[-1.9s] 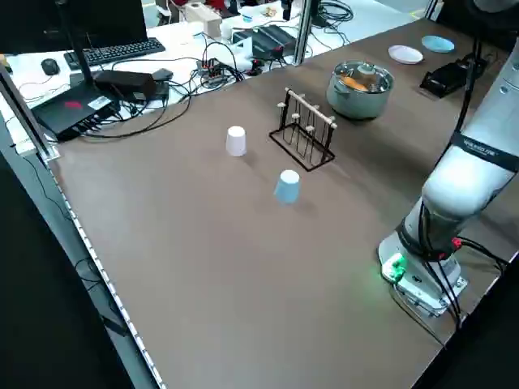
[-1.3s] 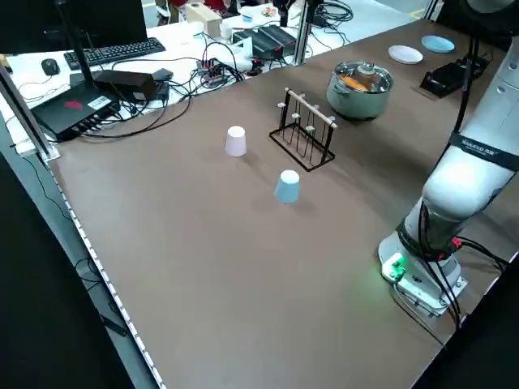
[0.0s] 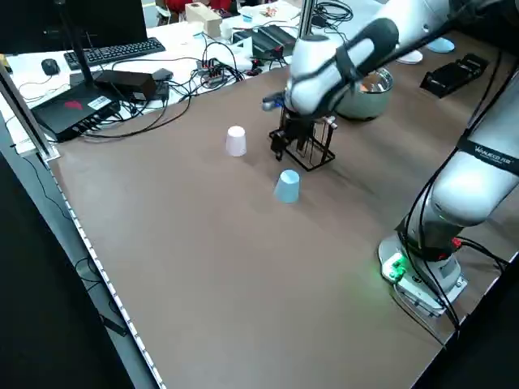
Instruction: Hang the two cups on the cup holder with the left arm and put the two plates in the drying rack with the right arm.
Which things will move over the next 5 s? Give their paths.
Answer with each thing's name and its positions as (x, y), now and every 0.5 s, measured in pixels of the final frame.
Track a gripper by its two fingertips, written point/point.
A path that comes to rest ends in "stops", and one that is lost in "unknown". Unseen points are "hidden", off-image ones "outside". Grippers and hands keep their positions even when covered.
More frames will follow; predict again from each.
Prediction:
blue cup: (287, 186) (286, 188) (285, 189) (283, 186) (280, 169) (276, 151) (276, 136) (282, 124) (287, 111) stops
blue plate: (438, 44) (438, 44) (438, 44) (438, 43) (441, 36) (443, 30) (450, 29) (464, 34) (478, 39) (482, 44) (478, 49)
left gripper: (279, 160)/(301, 151) (277, 169)/(299, 159) (274, 178)/(297, 168) (272, 182)/(294, 172) (271, 166)/(290, 155) (270, 151)/(286, 137) (273, 136)/(285, 122) (282, 124)/(288, 111) (291, 113)/(291, 99) (295, 110)/(293, 96) (295, 114)/(293, 100)
right gripper: (448, 24)/(458, 20) (448, 31)/(457, 29) (447, 37)/(455, 37) (447, 41)/(454, 42) (450, 32)/(456, 34) (453, 24)/(458, 25) (458, 20)/(462, 21) (465, 22)/(469, 21) (472, 24)/(476, 22) (473, 28)/(476, 26) (469, 34)/(473, 31)

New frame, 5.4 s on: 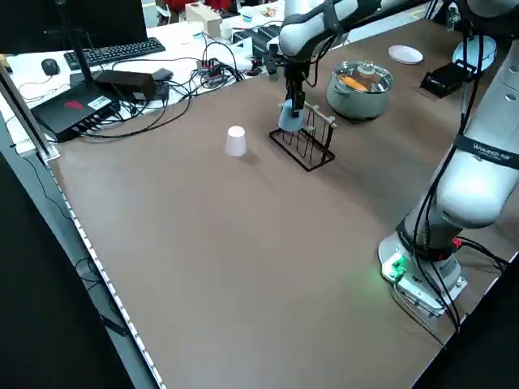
blue cup: (291, 116) (294, 125) stops
pale pink cup: (236, 141) (236, 141) (236, 141) (236, 141) (236, 141) (236, 141) (235, 142) (237, 139) (253, 118) (270, 97) (278, 92)
pale pink plate: (405, 54) (405, 54) (405, 54) hidden hidden hidden hidden hidden hidden (452, 32) (462, 37)
left gripper: (296, 117)/(294, 103) (297, 118)/(288, 107) (286, 97)/(286, 85) (267, 102)/(276, 91) (245, 118)/(261, 110) (224, 134)/(247, 128) (225, 138)/(245, 132) (229, 137)/(245, 131) (249, 117)/(259, 109) (268, 98)/(273, 88) (279, 93)/(280, 82)
right gripper: (466, 39)/(470, 36) (464, 40)/(471, 36) (449, 34)/(460, 29) (435, 35)/(447, 32) (423, 41)/(435, 38) (412, 46)/(423, 45) (413, 49)/(421, 50) (417, 50)/(423, 51) (432, 38)/(437, 39) (447, 27)/(451, 27) (461, 25)/(465, 24)

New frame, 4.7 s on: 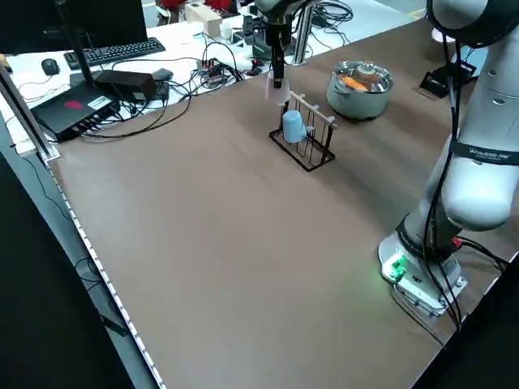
pale pink cup: (277, 88) (278, 97) (278, 102) (278, 107) (278, 112) stops
pale pink plate: (452, 32) (471, 41) (472, 49) (471, 54) (470, 57) stops
left gripper: (277, 88)/(280, 78) (280, 97)/(281, 85) (281, 104)/(281, 92) (280, 102)/(281, 90) (277, 94)/(280, 83) (276, 82)/(283, 71) (283, 50)/(298, 42) (289, 21)/(312, 15) (291, 20)/(315, 15) (294, 19)/(319, 15) (296, 19)/(322, 15)
right gripper: (454, 22)/(458, 22) (467, 27)/(471, 25) (467, 34)/(471, 32) (465, 39)/(470, 36) (462, 42)/(469, 38) (458, 41)/(467, 38) (443, 30)/(455, 26) (429, 19)/(445, 16) outside outside outside

